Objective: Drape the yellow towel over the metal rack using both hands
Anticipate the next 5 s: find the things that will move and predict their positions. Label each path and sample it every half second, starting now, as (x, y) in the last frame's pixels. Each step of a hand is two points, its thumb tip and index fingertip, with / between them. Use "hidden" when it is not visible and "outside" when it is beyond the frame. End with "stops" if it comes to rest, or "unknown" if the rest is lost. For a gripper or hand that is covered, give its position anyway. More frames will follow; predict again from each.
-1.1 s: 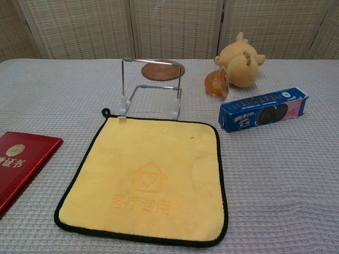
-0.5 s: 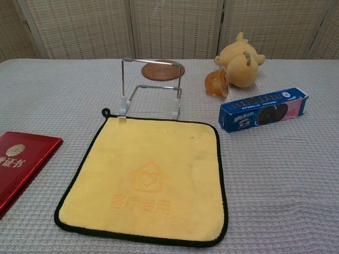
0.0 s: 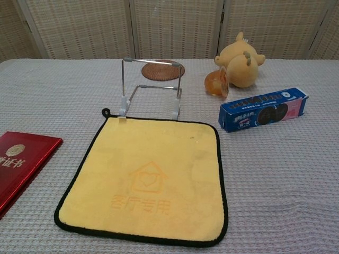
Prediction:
left robot hand: outside (5, 173)/(33, 136) (36, 204)/(53, 178) (48, 226)/(67, 200) (54, 228)/(73, 203) (65, 222)/(82, 199) (76, 211)/(86, 194) (76, 206)/(83, 194) (77, 204)/(83, 192) (75, 204)/(81, 192) (77, 205)/(83, 194)
right robot hand: outside outside outside outside outside outside outside outside (309, 174)/(282, 147) (248, 234)/(234, 214) (231, 240)/(216, 220)

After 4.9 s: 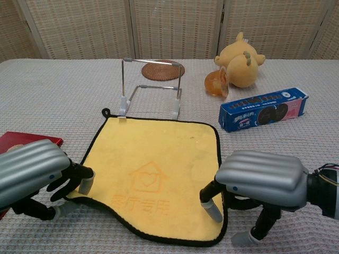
yellow towel with dark backing: (151, 175) (151, 175) (151, 174) (151, 160) (156, 110) (162, 76) (159, 62) (157, 63) (156, 66) (151, 72) (152, 85)
left robot hand: (77, 205)/(83, 194) (78, 205)/(83, 194) (76, 205)/(83, 194) (84, 170)/(88, 159) (104, 55)/(105, 42) (117, 8)/(113, 0) (112, 0)/(110, 0) (116, 2)/(113, 0) (120, 8)/(116, 1) (118, 14)/(117, 1) (103, 42)/(111, 1)
right robot hand: (233, 240)/(219, 220) (224, 240)/(202, 219) (216, 236)/(199, 220) (203, 188)/(195, 179) (206, 95)/(201, 84) (209, 36)/(206, 23) (203, 18)/(201, 5) (200, 18)/(197, 6) (202, 24)/(196, 10) (202, 28)/(192, 10) (215, 36)/(206, 0)

